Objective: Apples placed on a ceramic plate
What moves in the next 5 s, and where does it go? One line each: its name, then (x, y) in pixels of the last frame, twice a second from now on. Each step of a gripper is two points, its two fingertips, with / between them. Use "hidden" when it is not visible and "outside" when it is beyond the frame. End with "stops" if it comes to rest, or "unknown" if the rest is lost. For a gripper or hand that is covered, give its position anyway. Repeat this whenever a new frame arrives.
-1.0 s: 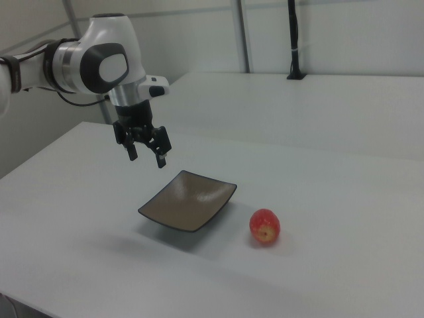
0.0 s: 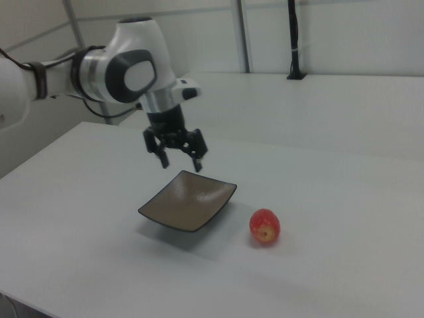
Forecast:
red apple: (265, 227) (265, 227) (265, 227) (265, 225) (267, 216) (269, 206) (260, 198) (226, 193) (192, 188) (183, 197) (183, 203)
gripper: (199, 170)/(169, 167) (250, 190)/(218, 189) (268, 209)/(234, 216) (277, 212)/(244, 222) (281, 218)/(250, 230) (283, 221)/(259, 230) (272, 184)/(250, 191) (222, 169)/(201, 171) (193, 183)/(172, 183) (196, 186)/(168, 186) (195, 180)/(167, 179)

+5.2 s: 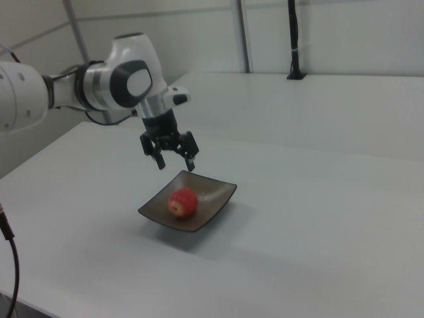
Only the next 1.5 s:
gripper: (191, 170)/(164, 168) (179, 153)/(156, 145) (174, 150)/(152, 142) (169, 157)/(145, 149)

